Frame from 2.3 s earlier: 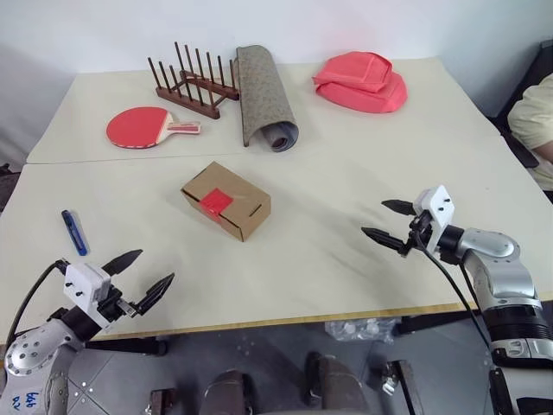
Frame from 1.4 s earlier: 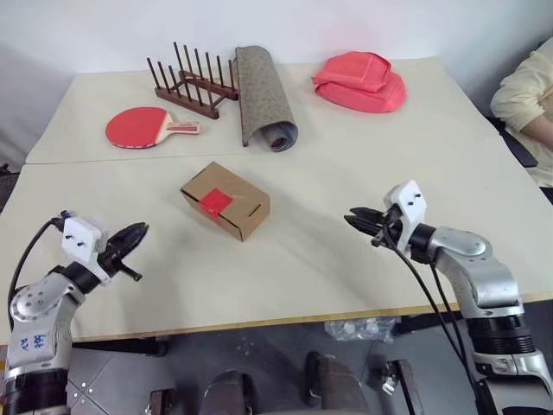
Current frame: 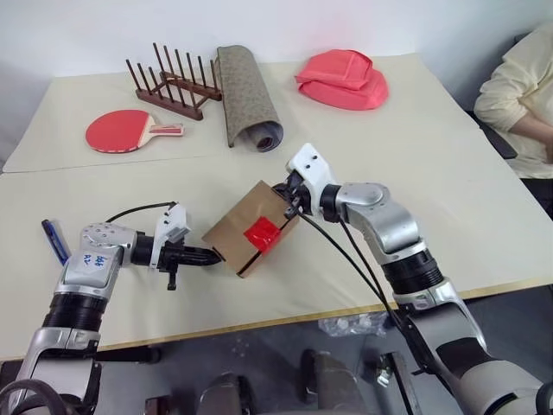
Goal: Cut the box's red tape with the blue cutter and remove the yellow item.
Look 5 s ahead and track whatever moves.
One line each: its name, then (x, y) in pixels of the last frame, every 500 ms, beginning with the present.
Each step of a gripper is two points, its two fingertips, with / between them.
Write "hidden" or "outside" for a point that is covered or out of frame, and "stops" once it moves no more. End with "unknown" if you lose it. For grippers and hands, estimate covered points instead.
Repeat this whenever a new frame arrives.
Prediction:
cardboard box with red tape: (251, 228) (262, 226) (267, 229) (266, 235) (270, 240) (279, 246) (295, 237) (301, 232) stops
blue cutter: (56, 242) (70, 233) (72, 232) (70, 233) (71, 232) (73, 231) (74, 230) (75, 230) (75, 230) hidden hidden
left gripper: (219, 255)/(220, 259) (209, 224)/(209, 227) (225, 225)/(225, 227) (230, 242)/(230, 244) (233, 232)/(233, 235) (251, 210)/(251, 213) (263, 206)/(263, 209) (267, 202)/(267, 205) (254, 192)/(255, 195) (191, 167)/(208, 177) (111, 166)/(151, 178)
right gripper: (272, 188)/(270, 191) (317, 203)/(315, 205) (308, 208)/(306, 211) (309, 191)/(307, 194) (325, 207)/(323, 210) (327, 252)/(326, 255) (343, 231)/(341, 235) (349, 226)/(347, 229) (361, 226)/(359, 230) (362, 187)/(350, 205) (345, 149)/(327, 182)

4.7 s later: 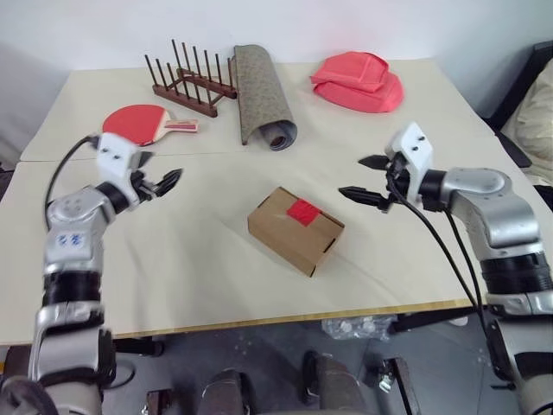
blue cutter: hidden hidden hidden (68, 233) (64, 236) (67, 234) (74, 232) (78, 232) (82, 232) (136, 247) (198, 271)
left gripper: (154, 153)/(182, 169) (99, 179)/(138, 189) (68, 212)/(105, 217) (54, 235)/(80, 238) (57, 243)/(72, 243) (60, 243)/(80, 240) (60, 238)/(95, 233) (68, 241)/(93, 237) (76, 244)/(91, 242) (125, 259)/(134, 262) (181, 275)/(185, 283)
right gripper: (358, 162)/(338, 189) (339, 148)/(323, 182) (325, 146)/(312, 180) (316, 143)/(305, 180) (318, 143)/(308, 179) (319, 143)/(308, 178) (319, 143)/(308, 178) (319, 142)/(308, 177) (319, 141)/(308, 177) (313, 140)/(305, 180) (279, 177)/(280, 223)

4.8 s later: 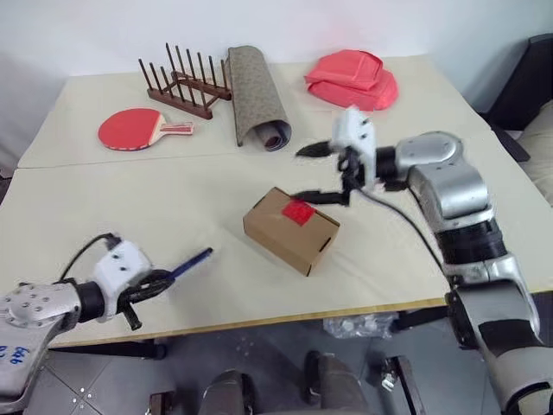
cardboard box with red tape: (291, 231) (290, 231) (286, 231) stops
blue cutter: (188, 265) (213, 280) (221, 287) (217, 290) (215, 292) (214, 293) (213, 294) (222, 271) (231, 239) (231, 221) (231, 210)
left gripper: (169, 272)/(175, 279) (199, 279)/(200, 288) (208, 283)/(208, 292) (204, 286)/(204, 295) (202, 288)/(202, 297) (201, 289)/(201, 299) (200, 290)/(200, 300) (208, 270)/(210, 279) (216, 243)/(221, 251) (222, 221)/(228, 229) (226, 207)/(232, 216)
right gripper: (295, 155)/(291, 197) (256, 212)/(263, 261) (240, 243)/(251, 291) (237, 259)/(243, 284) (231, 271)/(235, 282) (224, 280)/(227, 291) (216, 289)/(219, 299) (243, 243)/(243, 262) (265, 188)/(260, 218) (243, 197)/(240, 212) (229, 203)/(228, 210)

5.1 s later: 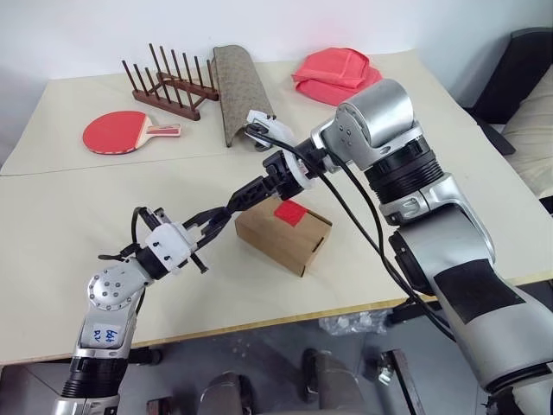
cardboard box with red tape: (283, 232) (283, 232) (283, 232) (287, 232) (288, 231) (291, 232) (291, 232) (295, 232) stops
blue cutter: (231, 210) (233, 206) (231, 194) (251, 148) (295, 143) (308, 160) (309, 176) (315, 179) (316, 180) (315, 182) (325, 188)
left gripper: (226, 207)/(232, 215) (223, 207)/(230, 216) (196, 194)/(215, 213) (185, 212)/(212, 236) (262, 214)/(271, 223) (277, 218)/(278, 222) (278, 220)/(279, 224) (280, 222)/(280, 225) (280, 219)/(280, 222) stops
right gripper: (229, 203)/(227, 210) (238, 197)/(238, 204) (239, 182)/(241, 188) (263, 139)/(265, 145) (307, 136)/(308, 143) (318, 155)/(319, 162) (317, 171)/(318, 177) (325, 173)/(325, 179) (327, 174)/(326, 180) (326, 176)/(325, 183) (335, 182)/(334, 189)

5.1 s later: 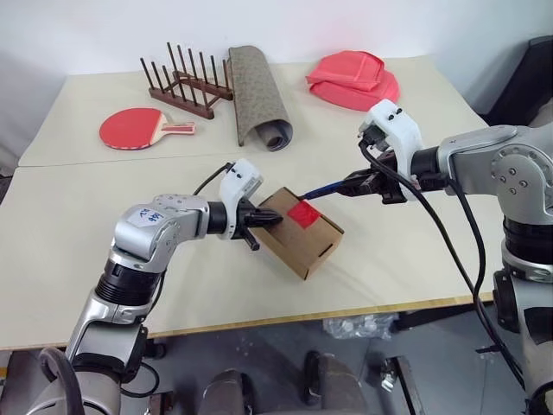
blue cutter: (327, 189) (327, 190) (336, 197) (332, 196) (340, 203) (359, 222) (370, 213) (397, 188) (396, 210) stops
left gripper: (283, 216)/(283, 220) (284, 216)/(284, 220) (289, 217)/(289, 220) (288, 217)/(288, 220) (293, 218)/(293, 221) (296, 219)/(296, 222) (294, 216)/(294, 220) (285, 217)/(285, 220) (245, 259)/(245, 261) (254, 259)/(254, 262) (258, 249)/(258, 252)
right gripper: (337, 183)/(336, 190) (334, 185)/(333, 192) (343, 192)/(341, 199) (337, 191)/(336, 198) (346, 199)/(345, 206) (369, 224)/(366, 233) (389, 212)/(386, 221) (406, 198)/(403, 202) (416, 196)/(390, 208) (372, 200)/(357, 211) (339, 222)/(333, 228)

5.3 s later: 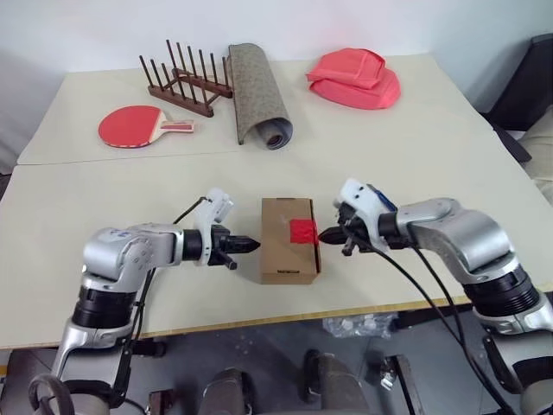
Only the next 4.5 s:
cardboard box with red tape: (289, 241) (294, 242) (295, 242) (296, 241) (296, 241) (295, 241) (293, 241) (298, 238) (290, 227) (284, 224)
left gripper: (260, 243)/(260, 246) (275, 233)/(275, 236) (281, 219)/(281, 222) (280, 220)/(280, 223) (278, 223)/(278, 226) (279, 225)/(279, 227) (281, 226)/(281, 228) (283, 224)/(283, 227) (271, 233)/(271, 237) (253, 237)/(253, 240)
right gripper: (320, 234)/(318, 238) (337, 198)/(322, 214) (338, 190)/(316, 213) (353, 214)/(342, 237) (353, 210)/(350, 214) (312, 213)/(309, 217) (312, 221)/(310, 226) (316, 214)/(314, 217) (305, 193)/(303, 197) (300, 187)/(298, 190)

